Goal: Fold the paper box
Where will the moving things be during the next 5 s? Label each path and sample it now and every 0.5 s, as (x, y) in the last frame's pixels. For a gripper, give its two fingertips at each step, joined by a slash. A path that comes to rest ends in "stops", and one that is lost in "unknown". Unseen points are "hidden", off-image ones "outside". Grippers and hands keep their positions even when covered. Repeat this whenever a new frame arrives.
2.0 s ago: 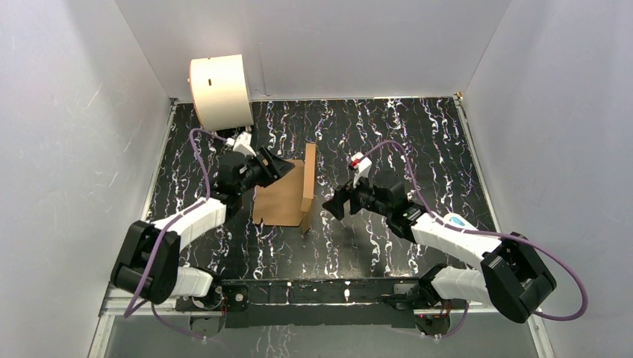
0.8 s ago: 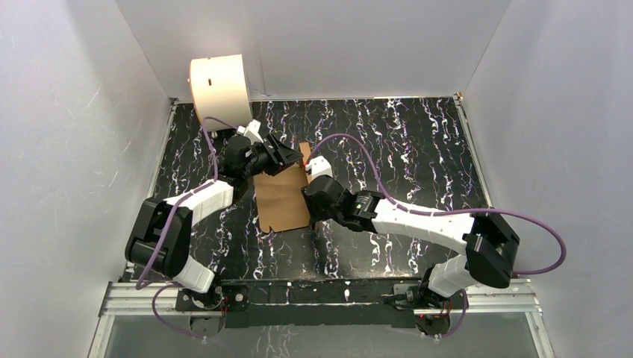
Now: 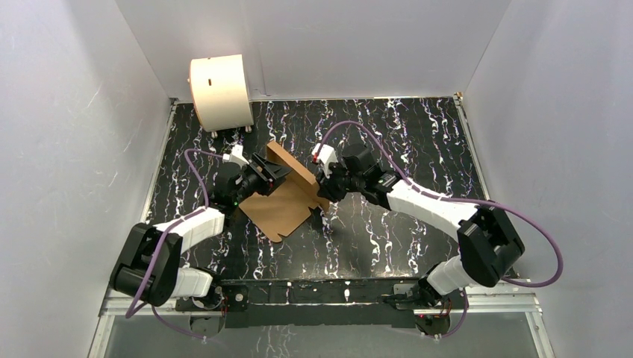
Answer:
brown cardboard box: (284, 193) (283, 194) (283, 195) (283, 196) (282, 196) (281, 199) (280, 202) stops
robot's left gripper: (285, 177)/(291, 167) (285, 171)/(289, 164) (287, 165)/(288, 162) (288, 166)/(289, 164) (288, 164)/(288, 163) (284, 168)/(285, 167) stops
robot's right gripper: (317, 193)/(321, 187) (314, 193)/(316, 187) (312, 191)/(318, 177) (328, 194)/(338, 183) (323, 190)/(330, 184) (323, 182)/(326, 181) (321, 180)/(323, 179) (319, 177)/(322, 176) (314, 176)/(316, 176) (312, 181)/(315, 179) (312, 179)/(312, 179)

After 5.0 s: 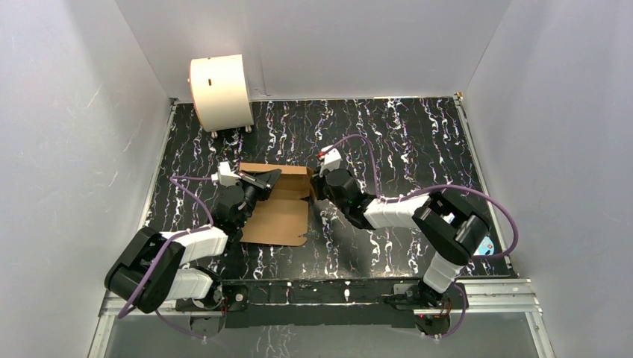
brown cardboard box: (276, 204) (282, 206) (270, 181) (274, 180) (270, 187) (268, 191) (271, 200) (275, 207) (275, 211) stops
robot's left gripper: (280, 171)/(280, 170) (284, 173)/(284, 172) (288, 190)/(289, 189) (279, 180)/(282, 174) (269, 163)/(272, 151) (269, 155)/(270, 154) (267, 163)/(267, 162) (272, 173)/(272, 172) stops
robot's right gripper: (311, 179)/(312, 179) (315, 175)/(315, 175) (311, 178)/(312, 178) (312, 179)/(312, 179) (309, 181)/(309, 181) (308, 180)/(308, 180) (310, 175)/(310, 175) (312, 180)/(312, 180) (308, 184)/(311, 183) (306, 187)/(310, 184) (301, 192)/(307, 186)

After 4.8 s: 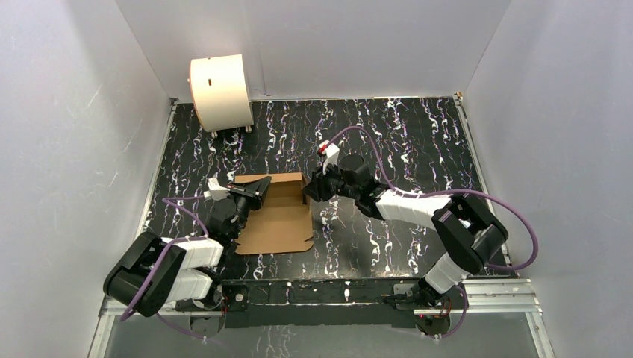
brown cardboard box: (275, 213) (274, 215) (274, 215) (274, 215) (274, 215) (275, 215) (276, 214) (280, 213) (286, 208) (294, 206) (294, 213)
robot's left gripper: (270, 177)/(270, 176) (269, 179)/(269, 178) (269, 180)/(269, 179) (269, 179)/(269, 178) (269, 179)/(270, 178) (271, 179)/(272, 178) (274, 180)/(274, 178) (276, 181)/(276, 180) (277, 181)/(277, 180) (272, 186)/(276, 179) (265, 172)/(283, 164)
robot's right gripper: (302, 190)/(306, 186) (300, 195)/(308, 185) (313, 189)/(320, 175) (315, 196)/(322, 187) (304, 197)/(311, 185) (300, 191)/(307, 181) (301, 185)/(305, 180) (302, 181)/(306, 177) (304, 175)/(307, 173) (312, 169)/(314, 167) (306, 178)/(307, 176)

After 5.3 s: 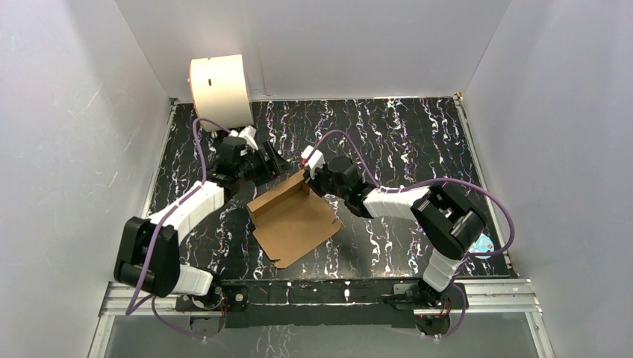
brown cardboard box: (294, 218) (295, 218) (298, 217) (302, 216) (307, 216) (307, 216) (307, 216) (308, 216) (304, 211) (296, 205) (294, 208)
robot's left gripper: (278, 175)/(292, 167) (290, 182)/(300, 175) (293, 181)/(299, 176) (292, 182)/(298, 176) (284, 179)/(295, 173) (279, 181)/(297, 180) (285, 182)/(303, 188) (280, 179)/(289, 183) (267, 181)/(271, 182) (255, 195)/(259, 195) (262, 205)/(268, 203)
robot's right gripper: (304, 179)/(305, 178) (306, 178)/(307, 177) (308, 175)/(309, 175) (308, 173)/(309, 173) (311, 181)/(320, 174) (324, 179)/(347, 167) (347, 185)/(374, 179) (350, 182)/(376, 177) (346, 184)/(371, 176) (332, 167)/(357, 158) (315, 183)/(338, 173)

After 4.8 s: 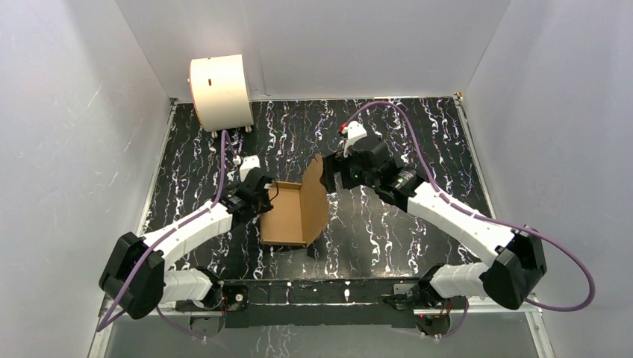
brown cardboard box: (295, 206) (292, 212) (292, 212) (297, 217) (304, 198) (305, 196) stops
robot's left gripper: (259, 202)/(265, 201) (262, 212)/(273, 209) (253, 204)/(273, 198) (229, 189)/(258, 184) (222, 189)/(252, 188) (230, 181)/(258, 182) (244, 166)/(269, 171) (255, 165)/(272, 170) (261, 166)/(270, 169) (266, 168)/(269, 168) (267, 167)/(269, 167)
robot's right gripper: (322, 179)/(346, 170) (306, 186)/(328, 176) (300, 193)/(315, 184) (308, 193)/(308, 193) (309, 172)/(309, 172) (304, 170)/(304, 165) (331, 165)/(338, 154) (341, 167)/(347, 160) (338, 167)/(341, 162) (339, 166)/(339, 165) (340, 160)/(341, 160)

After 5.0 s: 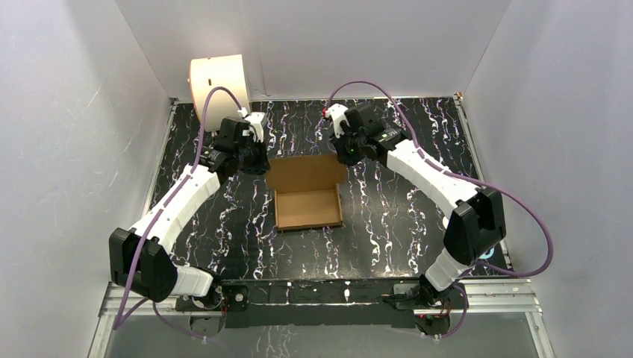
brown cardboard box: (307, 192) (308, 185) (312, 182) (311, 182) (311, 182) (311, 182) (311, 182) (311, 181) (309, 183) (306, 182) (306, 177)
robot's left gripper: (267, 167)/(269, 167) (268, 165)/(270, 164) (272, 164)/(274, 164) (267, 164)/(273, 164) (251, 163)/(269, 165) (259, 167)/(275, 171) (268, 168)/(275, 171) (271, 171)/(275, 172) (270, 171)/(273, 172) (269, 169)/(271, 169) (273, 163)/(276, 162)
robot's right gripper: (340, 160)/(341, 159) (339, 152)/(341, 151) (340, 145)/(341, 145) (336, 145)/(343, 144) (350, 153)/(363, 145) (342, 161)/(350, 150) (339, 156)/(344, 148) (340, 152)/(341, 150) (336, 154)/(336, 154) stops

